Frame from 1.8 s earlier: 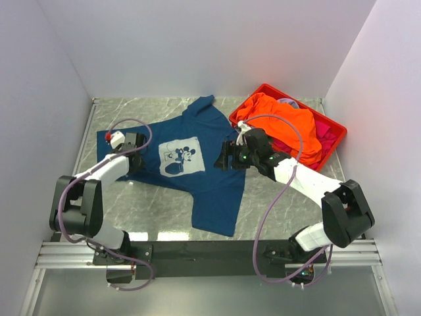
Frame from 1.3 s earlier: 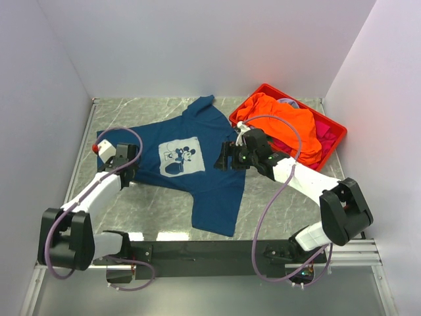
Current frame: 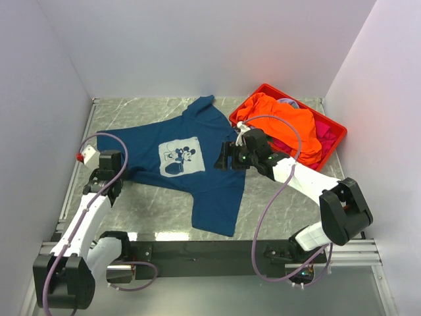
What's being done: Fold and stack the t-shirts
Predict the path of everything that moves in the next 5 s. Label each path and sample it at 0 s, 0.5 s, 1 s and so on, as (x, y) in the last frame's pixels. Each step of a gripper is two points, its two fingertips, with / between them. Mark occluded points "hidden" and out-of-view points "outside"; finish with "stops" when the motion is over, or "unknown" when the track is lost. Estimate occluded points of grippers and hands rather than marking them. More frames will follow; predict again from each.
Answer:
left gripper: (125, 174)/(123, 176) (121, 175)/(119, 178) (116, 177)/(114, 180) (119, 178)/(117, 180) (120, 176)/(118, 179) (122, 174)/(120, 176) (119, 174)/(117, 176) (113, 173)/(111, 175) stops
right gripper: (214, 167)/(225, 171) (214, 167)/(225, 171) (214, 167)/(225, 171) (214, 167)/(225, 171) (214, 167)/(225, 171) (214, 167)/(225, 171) (214, 167)/(225, 171) (214, 167)/(225, 171) (217, 188)/(227, 193) (222, 211)/(230, 213) (226, 229)/(233, 230)

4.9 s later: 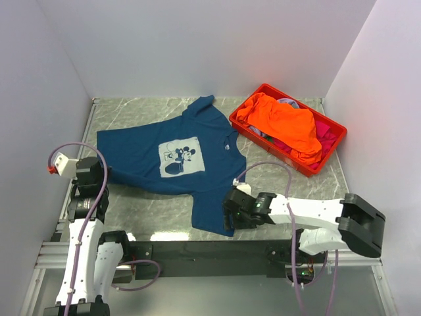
blue t-shirt with cartoon print: (182, 161) (183, 164) (184, 167) (185, 170) (182, 167) (181, 164) (179, 161) (177, 159) stops
left gripper: (110, 171)/(108, 174) (110, 171)/(108, 174) (110, 172)/(108, 174) (109, 173)/(107, 175) (109, 175)/(107, 177) (112, 176)/(110, 178) (114, 176)/(112, 179) (109, 172)/(107, 175) (105, 168)/(103, 171) (106, 159)/(106, 171) (123, 138)/(130, 163)
right gripper: (226, 228)/(233, 229) (230, 235)/(235, 236) (235, 242)/(238, 243) (238, 239)/(240, 240) (234, 209)/(236, 210) (230, 180)/(232, 181) (226, 151)/(228, 152) (223, 142)/(225, 143) (221, 136)/(224, 136) (217, 133)/(223, 134) (212, 139)/(222, 138)

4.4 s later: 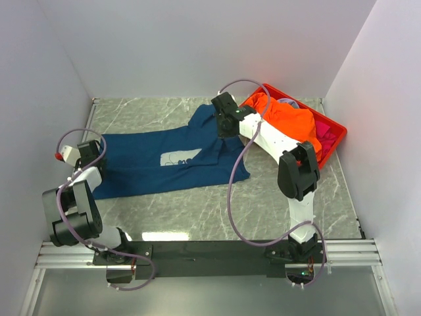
left gripper: (106, 168)/(103, 171) (112, 139)/(118, 167) (149, 138)/(160, 154) (171, 148)/(185, 165) (196, 154)/(206, 172) (209, 158)/(217, 176) (210, 160)/(218, 178) (209, 159)/(221, 176) (177, 137)/(194, 154) (171, 130)/(187, 148) (187, 120)/(195, 138)
right gripper: (219, 136)/(223, 137) (212, 131)/(222, 130) (214, 157)/(223, 155) (211, 157)/(220, 156) (215, 157)/(222, 156) (215, 154)/(221, 154) (209, 144)/(215, 145) (200, 138)/(209, 138) (211, 130)/(222, 131) (213, 142)/(224, 142) (214, 152)/(223, 152)

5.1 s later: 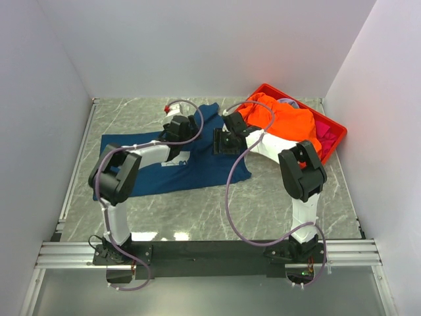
left gripper: (192, 117)/(198, 135) (192, 123)/(196, 137) (192, 128)/(195, 138) (192, 129)/(194, 137) (189, 127)/(191, 137) (183, 121)/(188, 136) (174, 129)/(184, 145) (169, 158)/(179, 174) (166, 162)/(178, 179) (163, 168)/(178, 185) (165, 166)/(180, 183)
right gripper: (214, 154)/(224, 154) (214, 155)/(224, 155) (215, 156)/(224, 156) (215, 157)/(225, 157) (216, 158)/(225, 158) (217, 157)/(227, 158) (222, 163)/(231, 163) (228, 178)/(236, 178) (233, 176)/(239, 177) (238, 182)/(244, 183) (225, 170)/(234, 172)

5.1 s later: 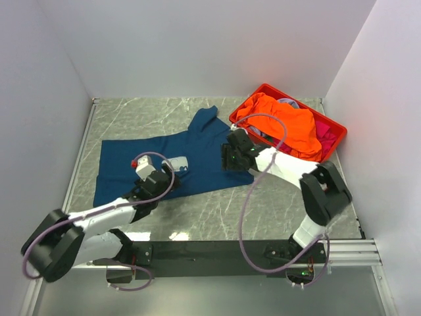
blue t-shirt with cartoon print: (178, 163) (178, 164) (181, 172) (185, 180) (187, 185) (187, 185) (187, 186) (185, 188) (184, 190) stops
left gripper: (166, 165)/(180, 183) (167, 165)/(181, 182) (163, 175)/(180, 191) (165, 182)/(181, 198) (163, 174)/(178, 191) (152, 153)/(167, 171) (144, 146)/(160, 163) (140, 141)/(157, 158) (135, 135)/(153, 153) stops
right gripper: (223, 169)/(232, 170) (220, 181)/(227, 182) (224, 199)/(231, 200) (232, 211)/(239, 212) (227, 201)/(235, 203) (211, 180)/(219, 181) (207, 175)/(215, 175) (209, 161)/(218, 161) (211, 147)/(220, 147) (212, 137)/(221, 138) (212, 133)/(221, 134)

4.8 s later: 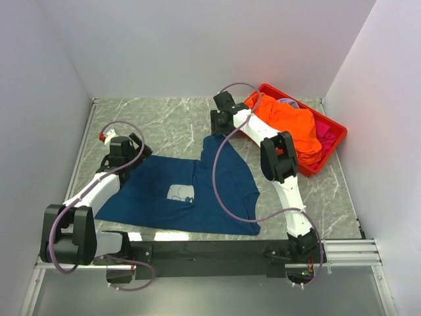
left gripper: (134, 134)/(151, 152) (132, 133)/(151, 151) (130, 133)/(149, 151) (125, 134)/(145, 151) (117, 133)/(133, 148) (122, 130)/(132, 139) (126, 132)/(132, 139) (126, 136)/(130, 141) stops
right gripper: (212, 134)/(221, 134) (213, 133)/(220, 134) (218, 135)/(222, 135) (229, 140)/(232, 141) (239, 158)/(242, 159) (239, 162)/(242, 163) stops

